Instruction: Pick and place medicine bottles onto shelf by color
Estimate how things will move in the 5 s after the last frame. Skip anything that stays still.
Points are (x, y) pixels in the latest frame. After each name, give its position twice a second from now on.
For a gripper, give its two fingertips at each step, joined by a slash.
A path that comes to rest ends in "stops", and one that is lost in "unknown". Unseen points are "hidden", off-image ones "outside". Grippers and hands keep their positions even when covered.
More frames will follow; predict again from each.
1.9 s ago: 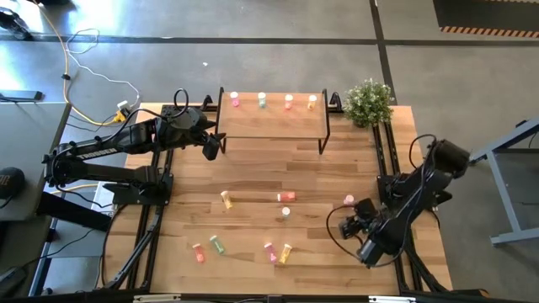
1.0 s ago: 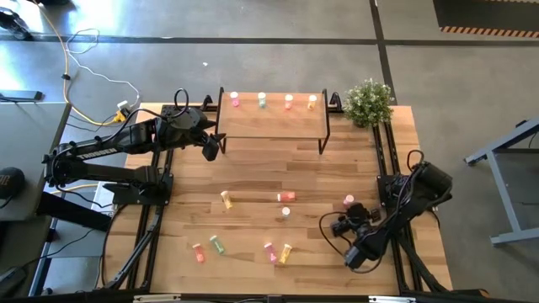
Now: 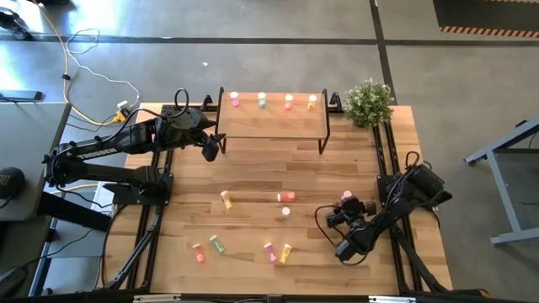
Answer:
pink medicine bottle: (346, 197) (342, 198) (338, 199) (334, 200) (308, 201) (283, 194) (277, 187) (274, 184) (275, 192) (275, 196) (275, 197)
robot's left gripper: (217, 124)/(225, 134) (217, 123)/(225, 135) (217, 123)/(225, 135) (220, 128)/(227, 139) (226, 140)/(229, 153) (230, 159)/(231, 171) (246, 174)/(245, 186) (252, 169)/(251, 183) (263, 179)/(262, 192) (273, 187)/(272, 199) (276, 189)/(275, 201)
robot's right gripper: (338, 201)/(348, 199) (340, 197)/(349, 195) (341, 197)/(345, 196) (331, 203)/(334, 202) (305, 207)/(309, 205) (283, 202)/(285, 199) (278, 196)/(279, 193) (274, 193)/(275, 190) (279, 200)/(279, 197) (278, 204)/(278, 201) (277, 205)/(277, 201)

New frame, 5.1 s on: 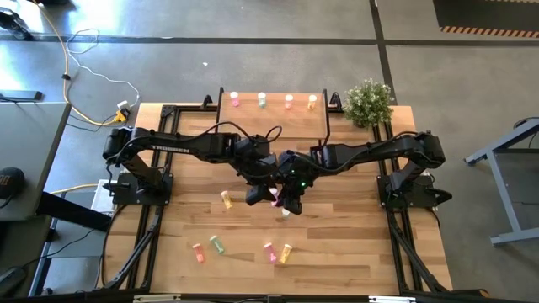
pink medicine bottle: (275, 197) (275, 198) (274, 198) (273, 198) (272, 197) (271, 193) (265, 175) (258, 156) (244, 130) (231, 111) (233, 103)
robot's left gripper: (276, 189)/(275, 201) (276, 193)/(275, 200) (275, 196)/(275, 201) (273, 195)/(272, 201) (272, 195)/(272, 200) (272, 189)/(271, 194) (267, 172)/(266, 178) (260, 153)/(260, 159) (242, 124)/(244, 130) (229, 108)/(232, 114) (232, 108)/(236, 113)
robot's right gripper: (277, 205)/(277, 202) (277, 205)/(277, 202) (277, 205)/(277, 201) (277, 205)/(277, 202) (277, 205)/(277, 201) (275, 202)/(279, 194) (277, 190)/(281, 182) (283, 160)/(289, 152) (296, 130)/(303, 123) (306, 104)/(314, 98) (312, 94)/(321, 89)

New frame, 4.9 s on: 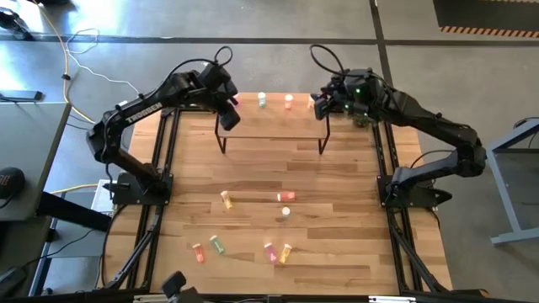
pink medicine bottle: (233, 102) (234, 108) (234, 109) stops
robot's left gripper: (231, 108)/(234, 113) (233, 109)/(237, 114) (233, 109)/(236, 114) (233, 110)/(236, 114) (233, 109)/(237, 115) (232, 107)/(238, 116) (231, 106)/(237, 116) (226, 99)/(233, 110) (227, 109)/(233, 121) (233, 133)/(236, 144) (238, 152)/(239, 164)
robot's right gripper: (311, 95)/(320, 89) (313, 93)/(322, 87) (313, 93)/(322, 87) (313, 93)/(322, 87) (313, 93)/(322, 87) (313, 93)/(322, 87) (313, 93)/(322, 88) (311, 99)/(320, 93) (301, 122)/(308, 112) (296, 166)/(300, 156) (293, 199)/(296, 188)

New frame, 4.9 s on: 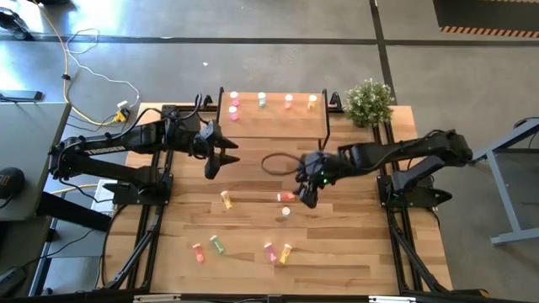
green medicine bottle: (286, 213) (286, 213) hidden hidden hidden hidden (260, 127) (263, 105) (262, 108) (262, 112) (263, 115)
robot's left gripper: (238, 148)/(240, 160) (238, 157)/(238, 169) (237, 158)/(237, 170) (236, 159)/(236, 171) (234, 155)/(235, 167) (227, 136)/(231, 147) (224, 128)/(229, 139) (224, 126)/(229, 136) stops
robot's right gripper: (293, 193)/(297, 183) (288, 217)/(290, 205) (284, 216)/(287, 205) (283, 216)/(286, 207) (280, 215)/(282, 209) (262, 185)/(264, 179) (258, 129)/(260, 124) (263, 104)/(265, 98) (260, 110)/(261, 104) (262, 120)/(263, 115) (262, 119)/(263, 114)

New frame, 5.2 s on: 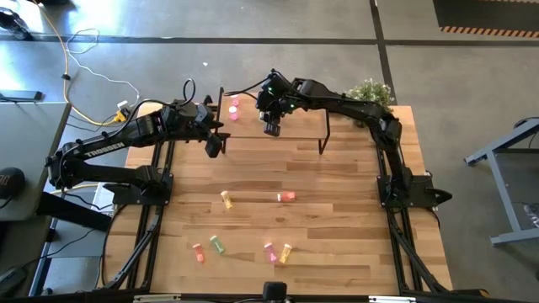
robot's right gripper: (262, 119)/(262, 114) (262, 119)/(263, 114) (262, 119)/(263, 114) (262, 119)/(263, 113) (264, 121)/(265, 114) (267, 115)/(269, 108) (276, 124)/(279, 119) (281, 125)/(285, 115) (277, 130)/(281, 121) (275, 128)/(280, 119) (277, 133)/(281, 126)

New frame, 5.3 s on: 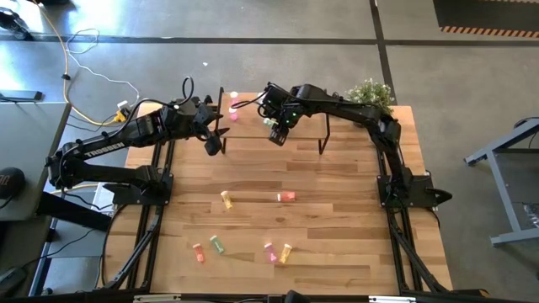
green medicine bottle: (269, 122) (269, 122) (269, 122) (266, 127) (259, 145) (253, 166) (248, 182) (247, 183) hidden hidden hidden
robot's left gripper: (223, 117)/(229, 128) (223, 117)/(229, 128) (223, 117)/(229, 129) (226, 124)/(230, 136) (229, 144)/(232, 153) (233, 158)/(235, 159) (239, 175)/(243, 176) (246, 185)/(249, 185) stops
robot's right gripper: (277, 132)/(280, 126) (277, 132)/(279, 127) (277, 133)/(279, 128) (274, 136)/(276, 131) (269, 152)/(269, 146) (267, 168)/(264, 163) (260, 179)/(256, 174) (257, 177)/(253, 172) (258, 177)/(253, 172) (258, 176)/(254, 172) (258, 175)/(253, 167)

